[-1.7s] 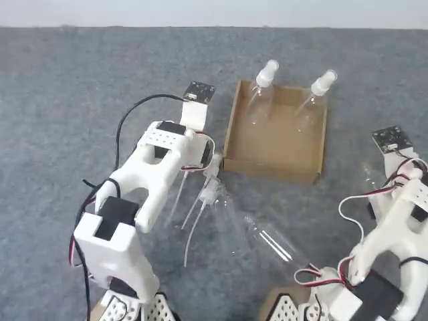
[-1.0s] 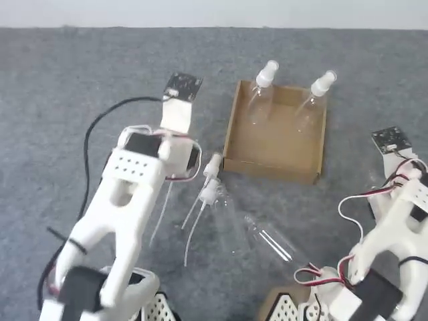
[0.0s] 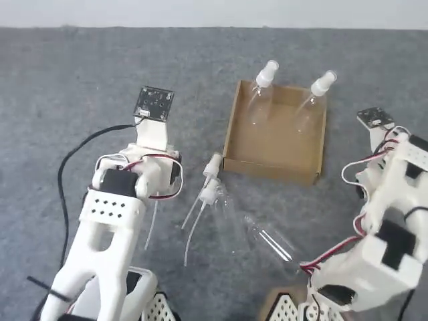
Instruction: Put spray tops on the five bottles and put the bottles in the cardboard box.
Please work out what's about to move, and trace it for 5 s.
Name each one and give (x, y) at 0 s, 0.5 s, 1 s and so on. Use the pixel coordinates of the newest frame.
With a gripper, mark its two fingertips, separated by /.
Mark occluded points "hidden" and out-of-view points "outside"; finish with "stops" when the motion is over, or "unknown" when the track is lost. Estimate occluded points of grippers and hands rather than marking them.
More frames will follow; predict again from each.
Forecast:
white spray top with tube: (157, 189) (155, 190) (153, 191) (147, 192) (147, 192) (146, 192) (146, 192) (146, 192) (146, 192) (146, 194) (122, 158)
left gripper: (156, 169)/(166, 171) (153, 170)/(163, 172) (151, 171)/(161, 173) (144, 172)/(154, 173) (143, 172)/(153, 173) (142, 172)/(152, 173) (142, 172)/(152, 173) (142, 172)/(152, 173) (142, 172)/(152, 173) (142, 174)/(152, 175) (113, 130)/(125, 129)
right gripper: (358, 192)/(384, 180) (361, 196)/(387, 183) (363, 199)/(391, 187) (364, 203)/(392, 191) (364, 204)/(391, 191) (364, 204)/(391, 191) (364, 204)/(391, 191) (361, 202)/(387, 190) (357, 199)/(381, 187) (348, 201)/(374, 189) (256, 192)/(281, 178)

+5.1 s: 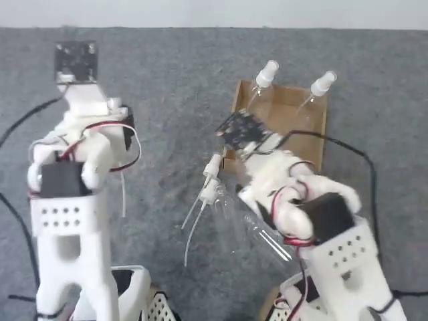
white spray top with tube: (117, 151) (102, 129) (99, 135) (110, 127) (116, 122) (116, 118) (128, 121) (146, 136) (177, 145) (187, 145) (187, 130)
clear plastic bottle: (262, 199) hidden hidden (197, 207) (197, 207) (197, 207) (197, 207) (195, 195) (207, 187) (209, 179) (207, 164)
left gripper: (107, 122)/(120, 120) (84, 104)/(103, 100) (78, 114)/(98, 107) (91, 106)/(111, 100) (97, 100)/(116, 94) (99, 97)/(118, 90) (112, 99)/(131, 94) (132, 120)/(150, 116) (164, 129)/(184, 130) (151, 116)/(176, 117) (144, 118)/(175, 121)
right gripper: (238, 191)/(263, 176) (201, 194)/(225, 174) (191, 193)/(215, 171) (173, 198)/(197, 174) (166, 200)/(190, 175) (167, 201)/(191, 176) (167, 201)/(191, 176) (167, 185)/(190, 162) (181, 185)/(199, 155) (183, 176)/(205, 152) (181, 158)/(207, 139)

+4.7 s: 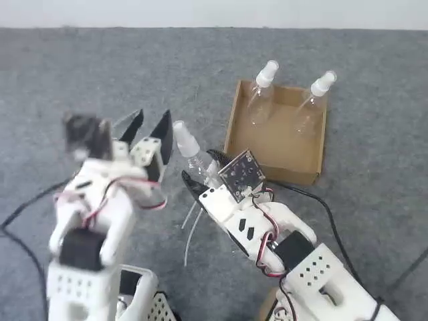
white spray top with tube: (189, 144) (186, 121) (184, 98) (181, 75) (183, 92) (184, 110) (245, 81) (264, 80) (261, 87) (259, 91) (261, 95)
clear plastic bottle: (209, 175) (205, 156) (202, 138) (199, 119) (199, 136) (200, 152) (248, 120) (261, 116) (257, 121) (256, 124) (257, 127)
left gripper: (142, 109)/(169, 110) (146, 123)/(179, 128) (149, 138)/(189, 147) (153, 152)/(199, 166) (157, 153)/(204, 170) (160, 154)/(209, 174) (161, 154)/(210, 171) (160, 154)/(209, 171) (155, 153)/(197, 166) (149, 152)/(180, 158) (147, 152)/(173, 156)
right gripper: (183, 171)/(207, 150) (180, 150)/(206, 131) (177, 128)/(205, 112) (174, 107)/(204, 92) (174, 124)/(204, 108) (175, 140)/(205, 124) (227, 105)/(260, 98) (243, 101)/(275, 96) (241, 106)/(271, 102) (240, 109)/(269, 106) (241, 111)/(270, 108)

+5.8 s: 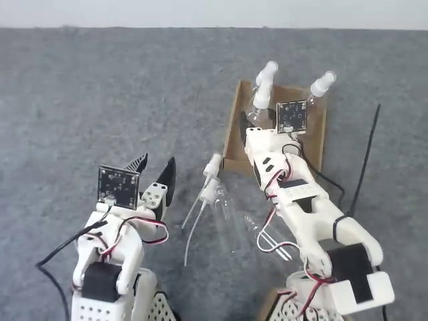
white spray top with tube: (262, 98) (259, 99) (259, 99) (264, 98) (284, 98) (265, 100) (261, 105) stops
right gripper: (242, 112)/(271, 110) (241, 112)/(270, 110) (241, 112)/(270, 110) (243, 112)/(275, 110) (247, 116)/(281, 112) (241, 118)/(275, 112) (242, 116)/(275, 110) (244, 112)/(278, 107) (251, 105)/(288, 100) (253, 173)/(285, 159) (245, 234)/(272, 212)

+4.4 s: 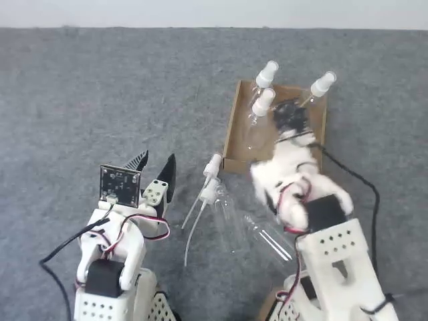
white spray top with tube: (206, 180) (206, 180) (206, 180) (206, 180) (206, 180) (206, 180) (206, 180) (205, 180) (200, 178) (185, 166) (183, 165)
clear plastic bottle: (275, 245) (275, 245) (275, 245) (275, 245) hidden hidden (363, 208) (392, 208) stops
left gripper: (148, 150)/(174, 153) (148, 150)/(174, 153) (148, 150)/(174, 153) (148, 150)/(174, 153) (148, 150)/(174, 153) (160, 154)/(185, 160) (181, 160)/(203, 167) (197, 161)/(217, 170) (198, 156)/(216, 165) (189, 147)/(205, 155) (189, 148)/(205, 156)
right gripper: (255, 161)/(288, 148) (246, 222)/(274, 201) (249, 240)/(275, 218) (252, 244)/(274, 226) (255, 226)/(277, 212) (289, 202)/(314, 193) (341, 185)/(368, 181) (369, 183)/(395, 178) stops

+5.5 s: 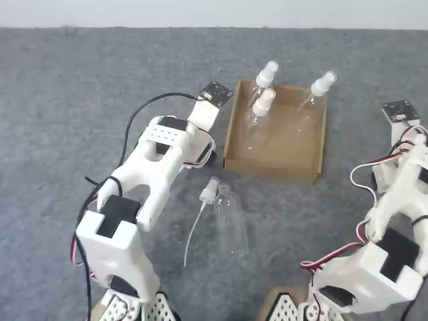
white spray top with tube: hidden hidden (160, 150) (155, 167) (151, 177) (150, 177) (139, 155) (124, 128) (132, 123) (142, 120) (154, 122)
clear plastic bottle: (392, 208) (392, 208) (392, 208) hidden hidden hidden hidden hidden hidden (199, 210) (199, 210)
left gripper: (198, 148)/(215, 158) (199, 147)/(208, 152) (174, 134)/(184, 137) (158, 143)/(167, 146) (152, 153)/(162, 155) (151, 153)/(161, 155) (135, 129)/(149, 129) (114, 98)/(134, 97) (118, 90)/(137, 87) (126, 87)/(144, 83) (140, 90)/(158, 87)
right gripper: (372, 183)/(397, 178) (372, 183)/(397, 178) (372, 183)/(397, 178) (368, 182)/(393, 177) (360, 170)/(386, 166) (352, 153)/(378, 148) (284, 170)/(309, 158) (201, 196)/(225, 175) (179, 198)/(202, 175) (165, 200)/(189, 175) (165, 200)/(189, 175)

